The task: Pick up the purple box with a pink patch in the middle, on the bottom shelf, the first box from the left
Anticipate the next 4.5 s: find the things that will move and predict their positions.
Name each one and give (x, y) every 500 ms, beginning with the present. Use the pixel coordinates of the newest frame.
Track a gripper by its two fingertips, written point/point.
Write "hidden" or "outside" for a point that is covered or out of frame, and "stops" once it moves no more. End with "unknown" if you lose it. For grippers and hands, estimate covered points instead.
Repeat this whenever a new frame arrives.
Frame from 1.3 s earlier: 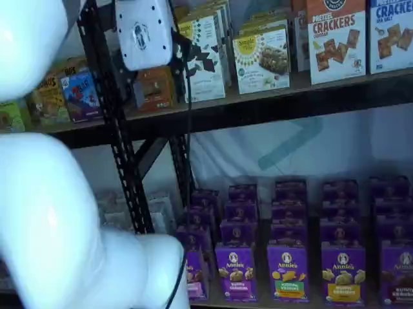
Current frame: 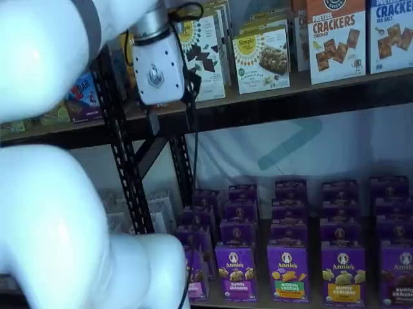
gripper: (157, 128)/(191, 124) (163, 156)/(195, 154) (167, 188)/(198, 189) (173, 214)/(202, 215) (178, 231)/(206, 233) (183, 244)/(210, 246) (185, 250)/(211, 252) (187, 250)/(212, 251) (187, 249)/(210, 250) (184, 247)/(206, 248)

